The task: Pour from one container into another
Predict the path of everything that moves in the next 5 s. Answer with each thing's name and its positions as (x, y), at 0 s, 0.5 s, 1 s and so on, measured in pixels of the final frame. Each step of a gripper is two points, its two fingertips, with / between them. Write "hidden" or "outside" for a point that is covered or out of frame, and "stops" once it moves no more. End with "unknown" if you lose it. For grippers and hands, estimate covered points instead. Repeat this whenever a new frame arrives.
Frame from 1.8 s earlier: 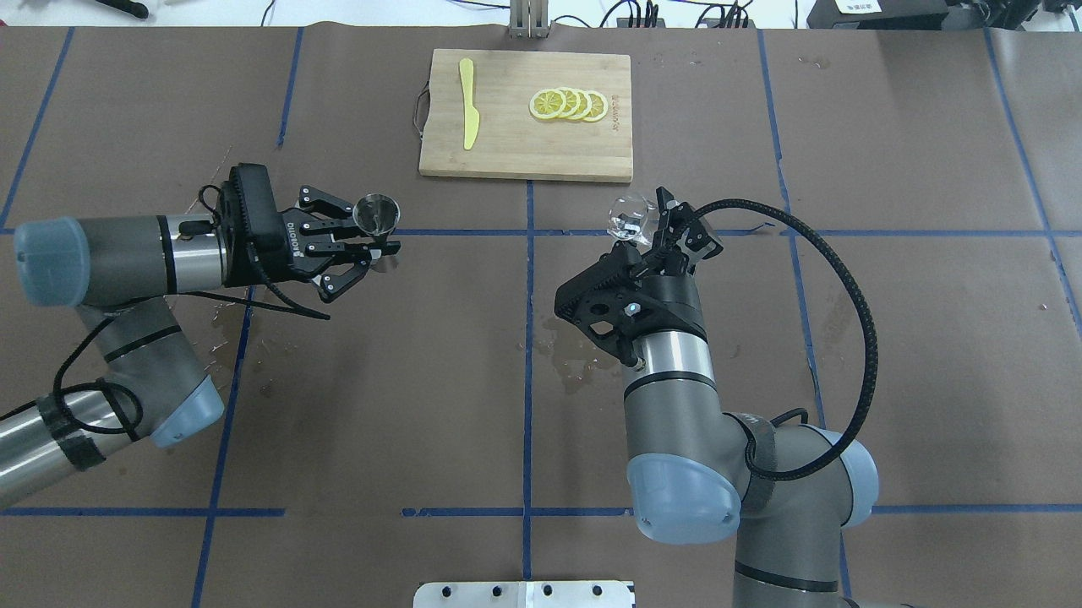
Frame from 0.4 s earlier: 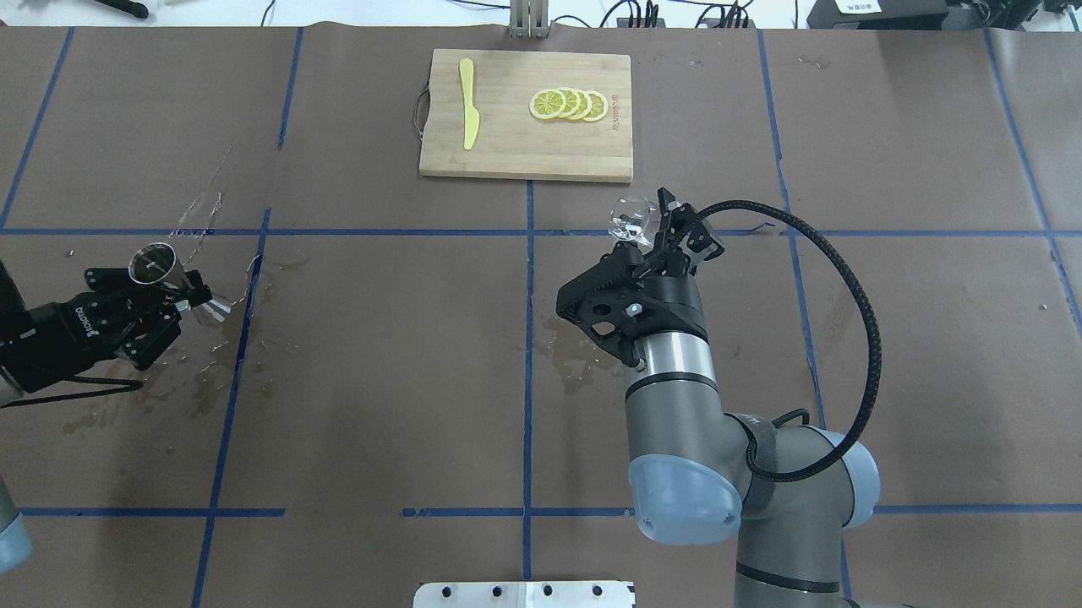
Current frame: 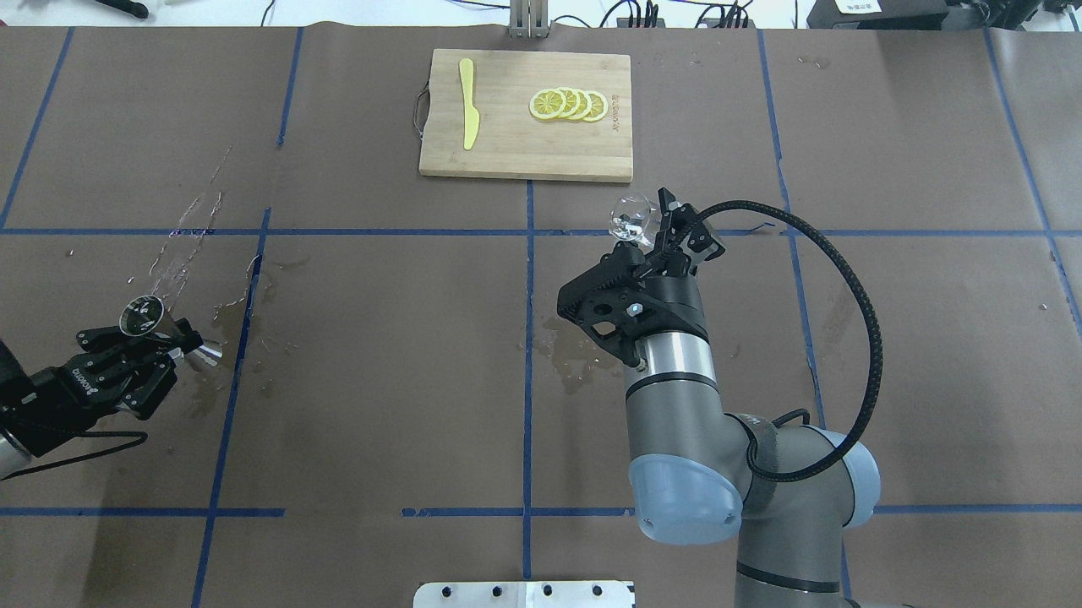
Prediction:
steel jigger: (169, 333) (130, 310) (122, 306) (133, 319) (146, 334) (159, 341) (168, 346) (178, 350) (186, 354) stops
robot's left gripper: (193, 325)/(202, 335) (145, 300)/(158, 307) (135, 296)/(149, 303) (147, 312)/(161, 319) (161, 330)/(172, 335) (171, 335)/(182, 340) (173, 336)/(185, 341) (184, 343)/(196, 349) (203, 348)/(215, 354) stops

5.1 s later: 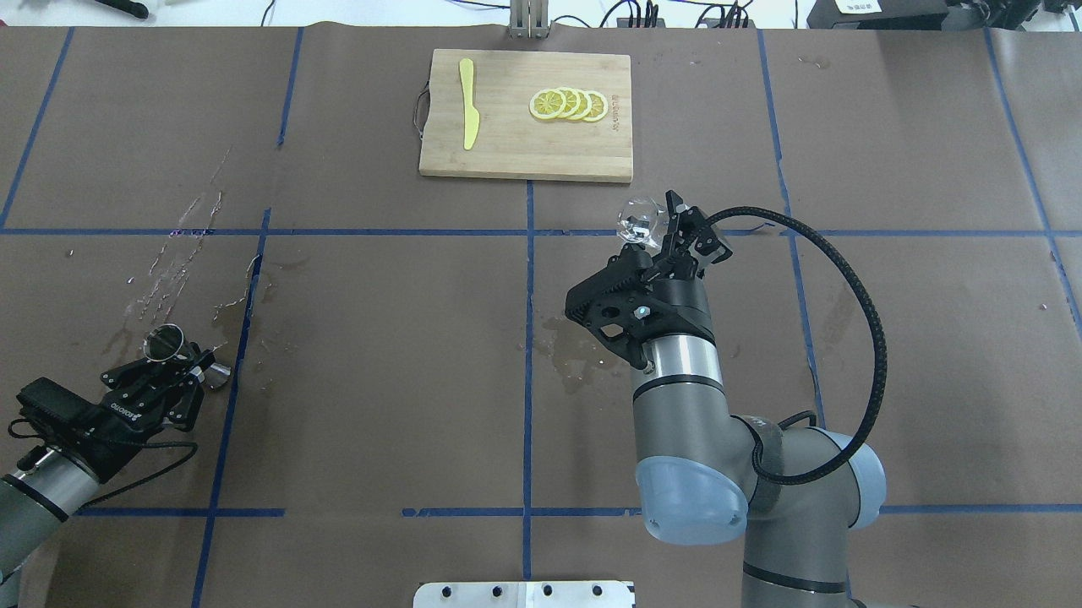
robot's left gripper: (199, 349)/(211, 355) (199, 349)/(211, 356) (203, 349)/(215, 355) (204, 349)/(216, 356) (204, 350)/(216, 356) (204, 350)/(216, 356) (204, 350)/(216, 356) (203, 350)/(216, 357) (197, 348)/(221, 361) (177, 342)/(226, 368) (157, 328)/(209, 354)

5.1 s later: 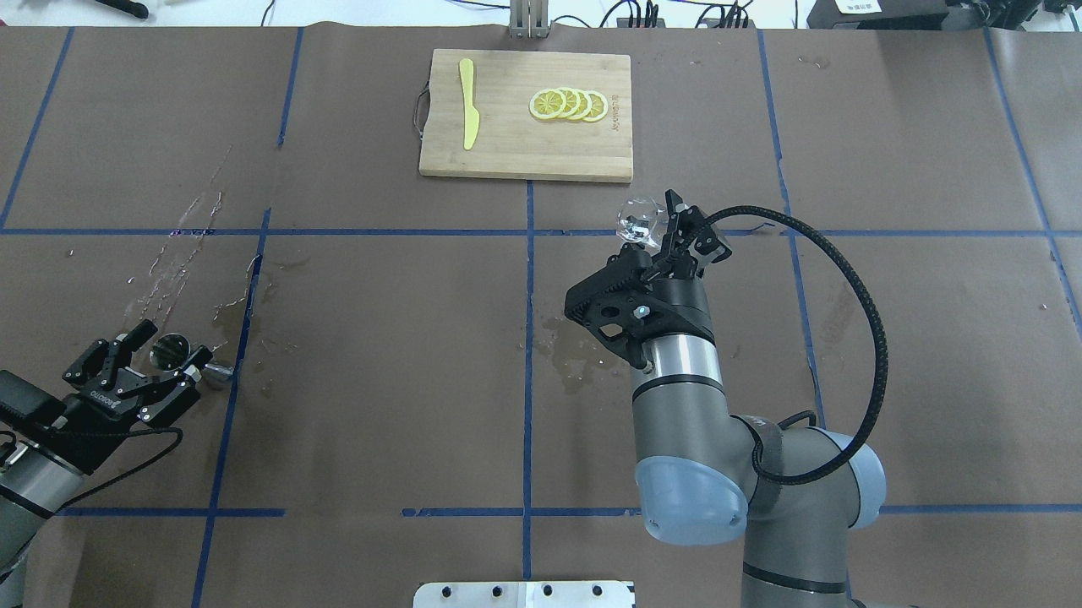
small clear glass cup: (641, 225) (641, 225) (641, 225) (641, 225) (642, 225) (644, 225) (646, 226) (649, 226) (663, 224) (711, 227) (767, 232)
robot's left gripper: (154, 325)/(207, 349) (152, 307)/(206, 335) (128, 240)/(182, 282) (59, 118)/(120, 170) outside outside outside outside outside outside outside
robot's right gripper: (634, 212)/(669, 189) (634, 212)/(669, 189) (634, 212)/(669, 190) (634, 212)/(669, 190) (635, 212)/(671, 190) (637, 213)/(673, 191) (638, 214)/(673, 192) (638, 214)/(674, 192) (649, 212)/(688, 193) (695, 213)/(736, 196) (744, 221)/(786, 206)

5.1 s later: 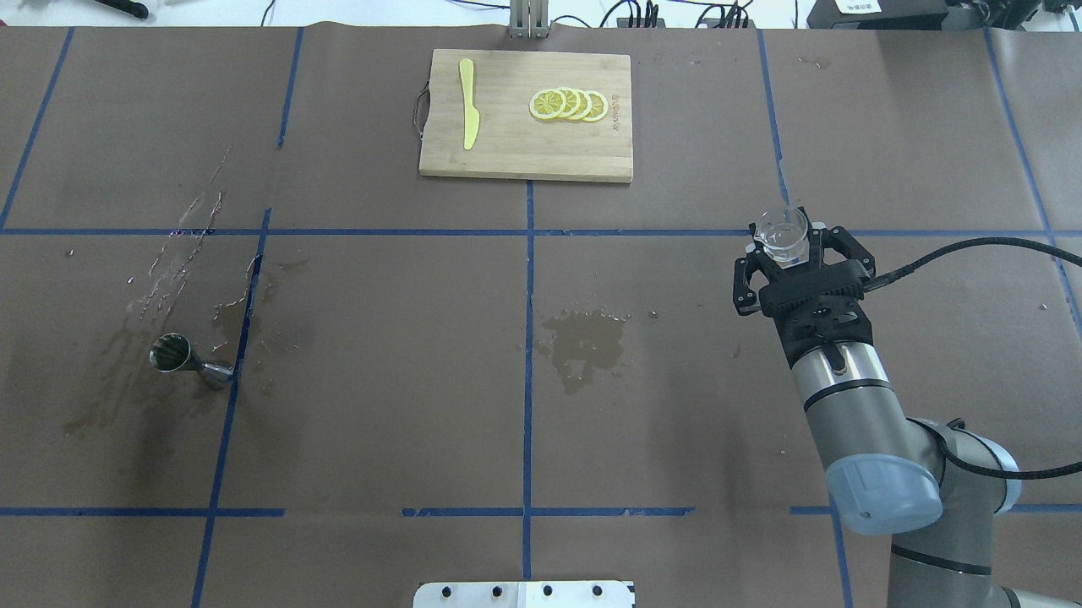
small clear glass cup: (781, 233) (819, 255) (835, 287) (845, 317) (846, 332) (844, 341) stops
robot's right gripper: (755, 222)/(797, 208) (791, 241)/(832, 233) (803, 270)/(839, 269) (814, 300)/(847, 301) (813, 316)/(845, 315) (812, 324)/(845, 322) (809, 327)/(842, 326) (807, 330)/(840, 328) (805, 330)/(838, 329) (793, 336)/(854, 333) (797, 329)/(859, 327)

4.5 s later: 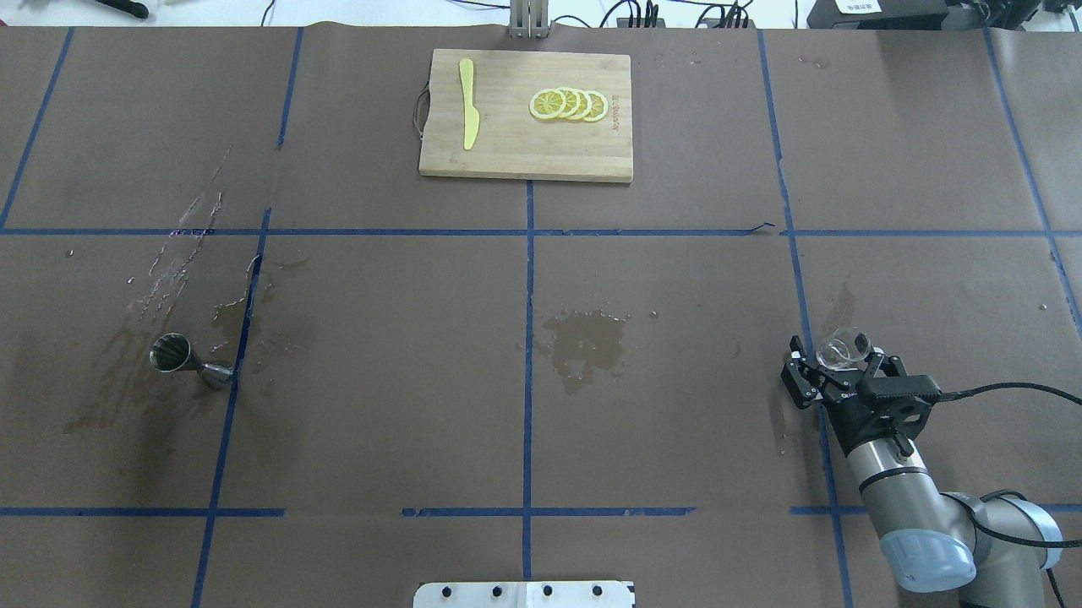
robot's right gripper: (793, 336)/(854, 333) (798, 328)/(860, 326) (808, 315)/(873, 313) (797, 291)/(864, 286) (843, 217)/(910, 209) (979, 168)/(1049, 148) outside outside outside outside outside

